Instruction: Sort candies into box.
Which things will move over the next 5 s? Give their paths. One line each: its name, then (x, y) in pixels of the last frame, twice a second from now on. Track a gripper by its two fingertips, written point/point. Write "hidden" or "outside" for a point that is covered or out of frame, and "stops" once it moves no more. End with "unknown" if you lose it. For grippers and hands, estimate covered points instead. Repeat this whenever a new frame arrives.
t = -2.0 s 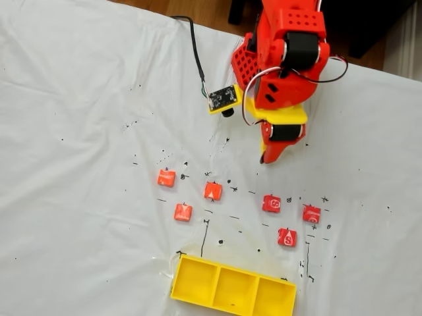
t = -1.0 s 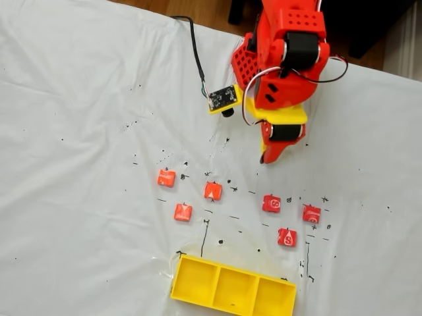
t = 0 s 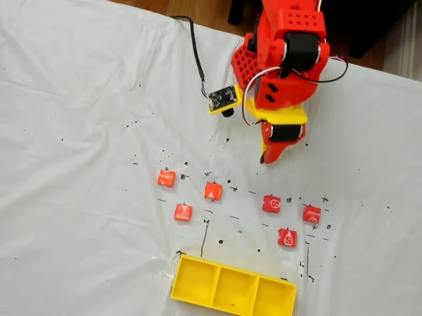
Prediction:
red and yellow gripper: (263, 163)/(262, 159) (262, 163)/(261, 158) (286, 157)/(284, 151) (303, 192)/(301, 187) (315, 199)/(314, 189) (318, 228)/(313, 199) (312, 233)/(310, 202) (310, 237)/(309, 204) (311, 231)/(309, 205) (312, 225)/(310, 206) (314, 221)/(312, 205)

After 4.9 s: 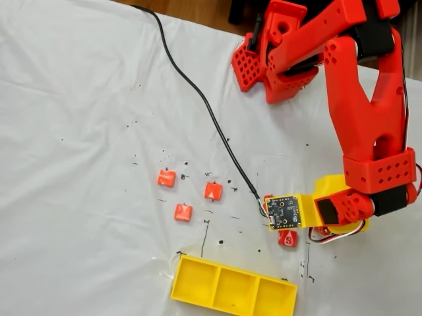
red wrapped candy: hidden hidden (290, 263) (280, 285) (274, 295) (271, 296) stops
red and yellow gripper: (313, 222)/(311, 206) (312, 228)/(310, 212) (291, 276)/(289, 256) (282, 297)/(279, 278) (278, 308)/(275, 287) (279, 313)/(273, 288) (283, 307)/(275, 277) (292, 286)/(283, 251) (299, 267)/(290, 228) (294, 266)/(288, 228) (290, 266)/(286, 229)

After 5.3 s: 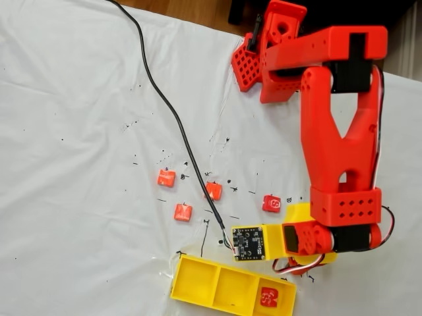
red and yellow gripper: (289, 268)/(286, 229) (288, 246)/(286, 230) (289, 242)/(288, 226) (258, 283)/(258, 265) (236, 304)/(237, 286) (235, 302)/(236, 284) (238, 315)/(237, 284) (261, 254)/(260, 237) (265, 219)/(264, 203) (271, 222)/(267, 194) (275, 232)/(270, 196)

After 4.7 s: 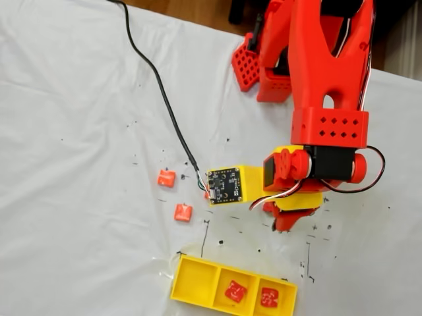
red and yellow gripper: (275, 230)/(270, 196) (276, 232)/(270, 196) (271, 232)/(269, 194) (270, 228)/(268, 195) (272, 212)/(270, 196) (255, 233)/(254, 215) (194, 275)/(195, 257) (188, 288)/(190, 271) (188, 297)/(189, 271) (189, 315)/(189, 271) (210, 252)/(210, 224)

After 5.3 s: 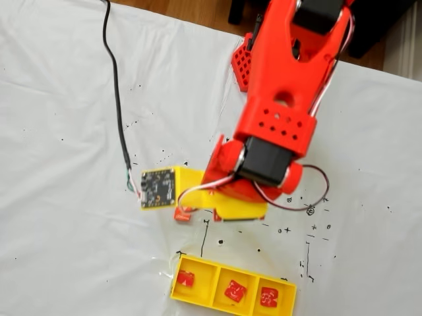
red and yellow gripper: (223, 214)/(223, 196) (211, 207)/(211, 187) (216, 223)/(213, 184) (215, 219)/(212, 182) (213, 221)/(211, 183) (211, 223)/(211, 185) (212, 218)/(212, 184) (213, 201)/(213, 184) (233, 225)/(233, 208) (250, 259)/(250, 242) (260, 292)/(259, 274)

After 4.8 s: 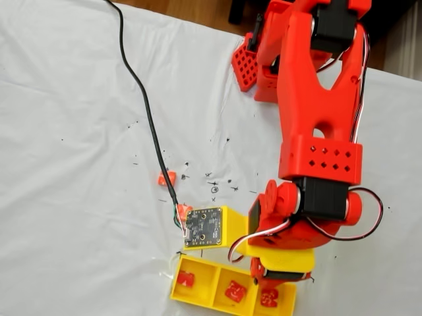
red and yellow gripper: (258, 284)/(258, 266) (262, 304)/(262, 287) (277, 307)/(275, 290) (275, 312)/(273, 292) (274, 315)/(271, 295) (281, 315)/(275, 295) (283, 305)/(278, 288) (268, 272)/(267, 260) (226, 227)/(226, 217) (199, 215)/(199, 199) (189, 225)/(188, 199)

